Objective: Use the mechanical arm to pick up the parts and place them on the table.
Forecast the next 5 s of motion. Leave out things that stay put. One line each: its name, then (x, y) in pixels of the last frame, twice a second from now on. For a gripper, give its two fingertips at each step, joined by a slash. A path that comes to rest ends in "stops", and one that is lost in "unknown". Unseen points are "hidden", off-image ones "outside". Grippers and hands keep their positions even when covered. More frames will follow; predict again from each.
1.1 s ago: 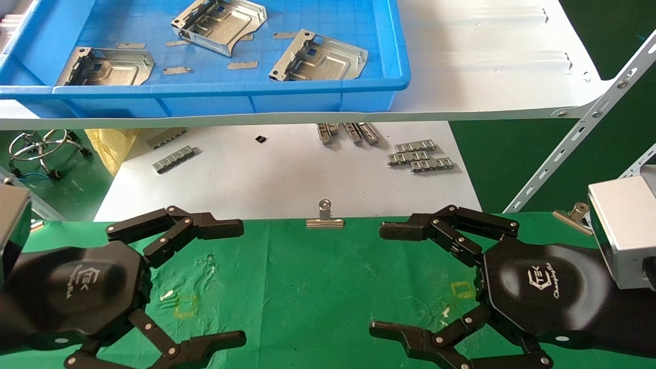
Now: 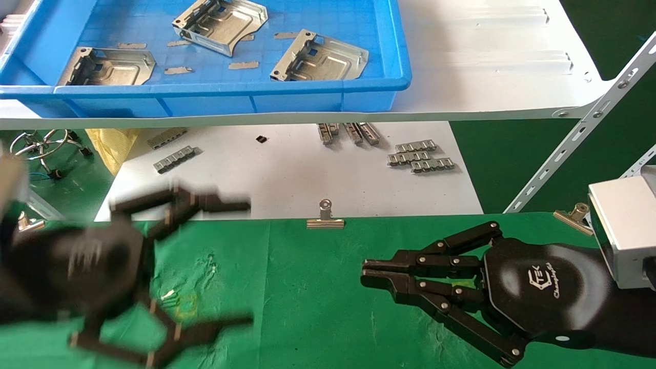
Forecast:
stamped silver metal bracket: (219, 24) (219, 24) (219, 24) (219, 24) (221, 20) (225, 12) (249, 20) (251, 84) (219, 192) (182, 309) (182, 313)
robot's left gripper: (249, 243)/(242, 156) (245, 1)/outside (226, 11)/outside (219, 14)/outside (214, 9)/outside outside outside (239, 40)/(236, 30) (207, 197)/(207, 188) (186, 288)/(187, 281) (189, 276)/(190, 269)
robot's right gripper: (364, 285)/(364, 269) (364, 279)/(364, 274) (364, 279)/(364, 274) (364, 279)/(364, 274) (364, 279)/(364, 274) (363, 280)/(364, 274) (363, 280)/(364, 274) (364, 282)/(364, 272) (366, 299)/(368, 256) (374, 324)/(377, 238) (382, 338)/(384, 230)

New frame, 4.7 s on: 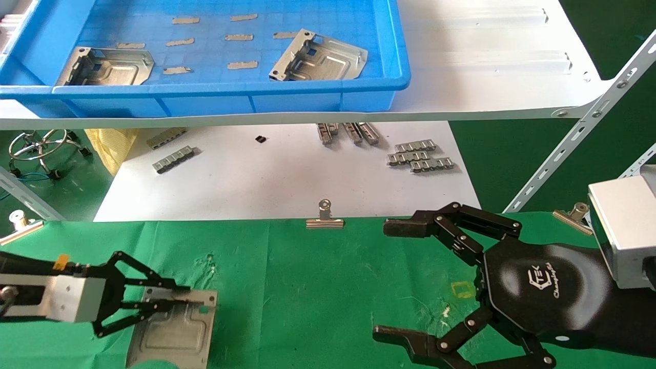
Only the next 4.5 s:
stamped silver metal bracket: (173, 329) (189, 302) stops
robot's left gripper: (186, 285)/(187, 278) (193, 275)/(194, 267) (204, 280)/(204, 258) (207, 293)/(205, 249) (221, 296)/(216, 239) (234, 296)/(229, 231) (241, 301)/(236, 227) (243, 321)/(240, 232) (242, 330)/(240, 236) (242, 328)/(240, 235)

